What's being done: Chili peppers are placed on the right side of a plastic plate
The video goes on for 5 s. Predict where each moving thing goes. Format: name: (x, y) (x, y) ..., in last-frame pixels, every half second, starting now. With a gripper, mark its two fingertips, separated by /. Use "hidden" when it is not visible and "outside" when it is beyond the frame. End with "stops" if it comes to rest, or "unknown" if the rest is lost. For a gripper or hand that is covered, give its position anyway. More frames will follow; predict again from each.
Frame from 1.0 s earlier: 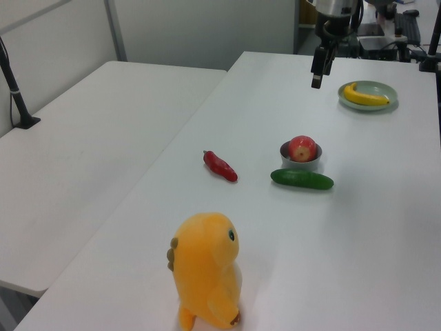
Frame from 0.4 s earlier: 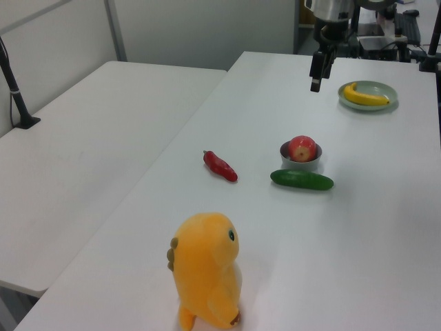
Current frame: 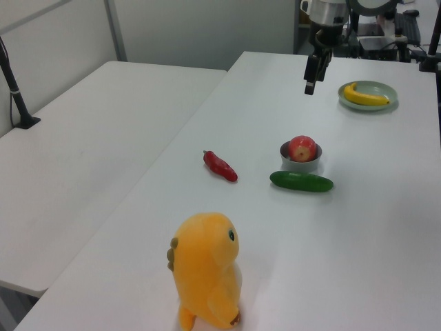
red chili pepper: (220, 166) (220, 166) (220, 166) (220, 166) (220, 166) (220, 166) (222, 166) (226, 156) (235, 120) (272, 87) (310, 72)
gripper: (319, 81)/(309, 93) (300, 87)/(285, 97) (272, 111)/(250, 117) (248, 133)/(224, 139) (239, 148)/(215, 155) (235, 155)/(211, 163) (234, 159)/(213, 168) (226, 160)/(215, 164) (232, 116)/(222, 120) (275, 86)/(268, 93) (311, 71)/(309, 79)

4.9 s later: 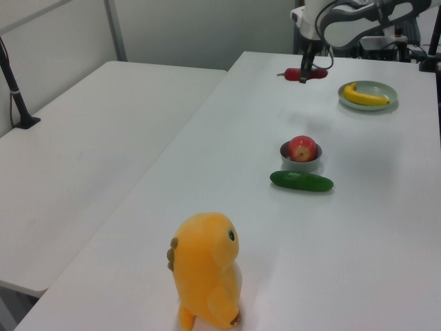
red chili pepper: (305, 74) (333, 66) (356, 61) (369, 62) (366, 69) (363, 74) stops
gripper: (306, 74)/(303, 82) (333, 62)/(332, 70) (359, 60)/(358, 68) (372, 59)/(371, 67) (367, 70)/(366, 77) (367, 64)/(365, 79) (365, 61)/(363, 78) (359, 53)/(354, 68) (340, 48)/(330, 59) (318, 63)/(307, 74) (313, 86)/(305, 99)

